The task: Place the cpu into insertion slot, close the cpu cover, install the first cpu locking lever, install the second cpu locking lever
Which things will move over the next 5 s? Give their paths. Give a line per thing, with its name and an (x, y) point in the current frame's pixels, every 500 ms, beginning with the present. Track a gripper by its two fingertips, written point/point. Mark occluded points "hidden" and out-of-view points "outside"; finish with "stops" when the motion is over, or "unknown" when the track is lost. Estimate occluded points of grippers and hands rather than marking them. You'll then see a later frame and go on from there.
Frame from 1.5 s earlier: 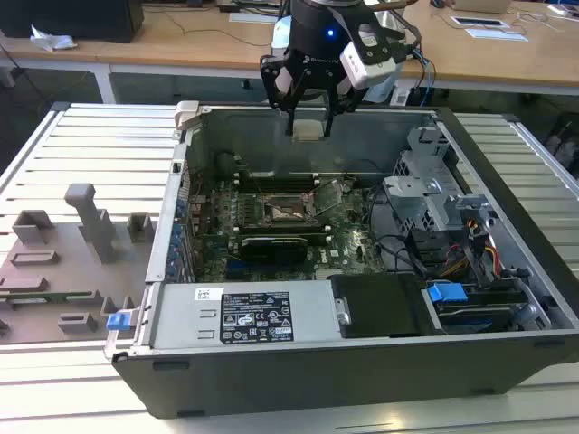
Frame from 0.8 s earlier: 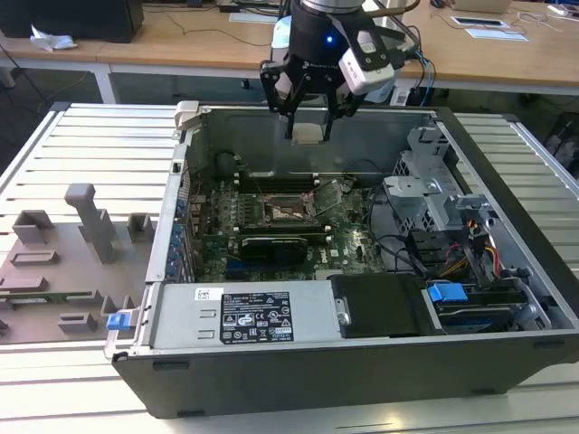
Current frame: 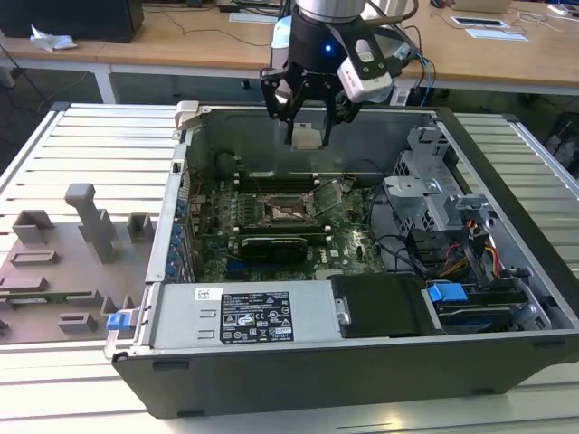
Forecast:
silver square CPU: (307, 140) (306, 144) (306, 148) (305, 152) (305, 156) (304, 159) (304, 161) (304, 165) (303, 169) (302, 171) (302, 174)
gripper: (321, 144)/(291, 143) (321, 148)/(291, 146) (320, 153)/(290, 151) (319, 156)/(290, 155) (319, 159)/(290, 158) (318, 162)/(289, 161) (318, 165)/(289, 164) (317, 168)/(289, 167) (317, 172)/(288, 171) (316, 175)/(288, 174) (316, 177)/(288, 176)

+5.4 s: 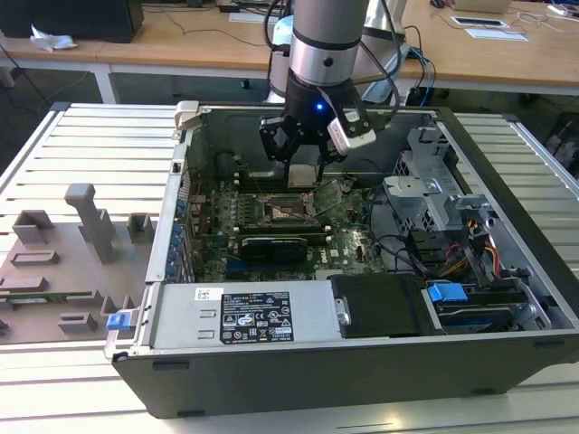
silver square CPU: (302, 176) (302, 179) (301, 181) (301, 185) (301, 188) (300, 191) stops
gripper: (315, 179)/(288, 178) (315, 182)/(287, 181) (315, 185)/(287, 184) (314, 187)/(287, 186) (314, 191)/(287, 190) (313, 194)/(286, 193) stops

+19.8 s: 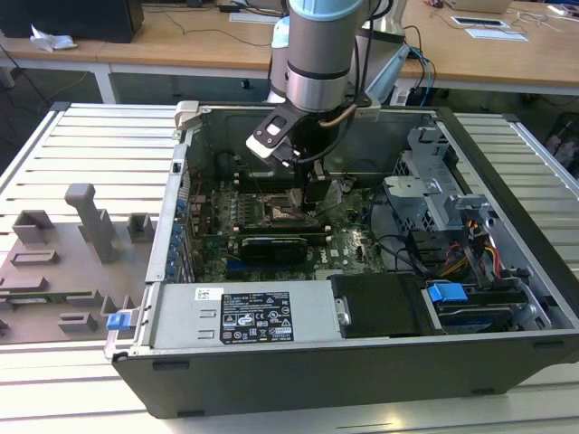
silver square CPU: (301, 197) (301, 197) (301, 197) (301, 197) (301, 198) (301, 198) (300, 198) (299, 198) (294, 198) (287, 198) (285, 200)
gripper: (307, 210)/(300, 191) (306, 210)/(301, 191) (306, 210)/(301, 191) (305, 210)/(302, 191) (305, 210)/(302, 191) (305, 210)/(302, 191) (304, 210)/(302, 191) (303, 210)/(301, 191) (295, 210)/(294, 191) (289, 210)/(287, 191) (286, 212)/(285, 193)

